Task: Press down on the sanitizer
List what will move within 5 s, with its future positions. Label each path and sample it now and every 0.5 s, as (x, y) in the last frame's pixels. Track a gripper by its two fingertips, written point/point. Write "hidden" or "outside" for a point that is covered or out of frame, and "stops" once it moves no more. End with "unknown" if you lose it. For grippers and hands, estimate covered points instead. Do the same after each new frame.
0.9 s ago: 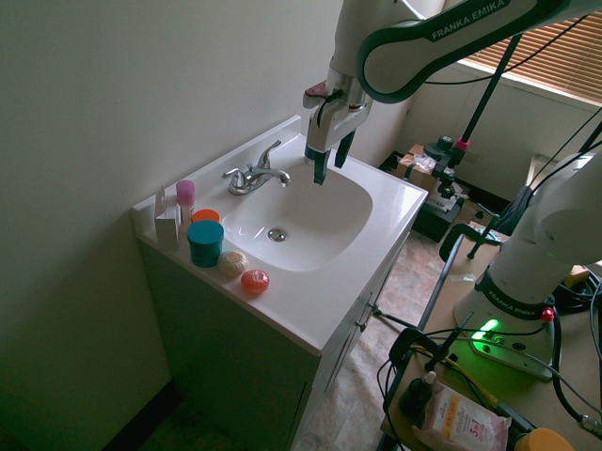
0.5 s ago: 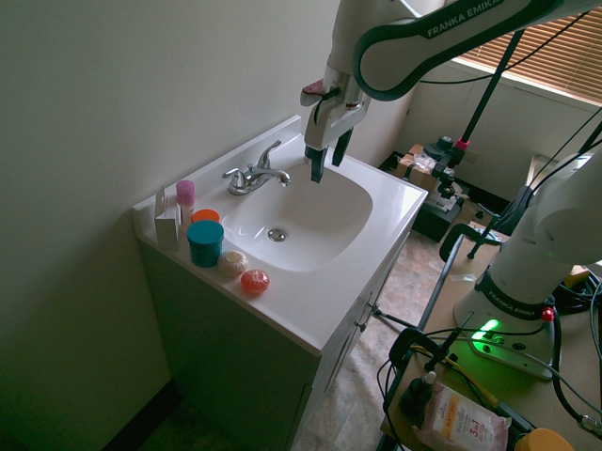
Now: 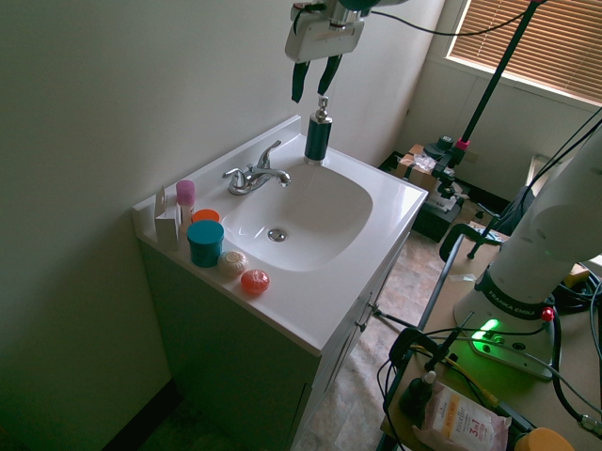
robot gripper: (295, 101)/(321, 94) (306, 90)/(325, 86) (319, 89)/(328, 88) (327, 94)/(330, 94) (326, 97)/(329, 97) (322, 95)/(325, 95) (322, 101)/(325, 101) (323, 103)/(325, 103) (322, 99)/(325, 99) (319, 100)/(325, 99) (319, 125)/(329, 122)

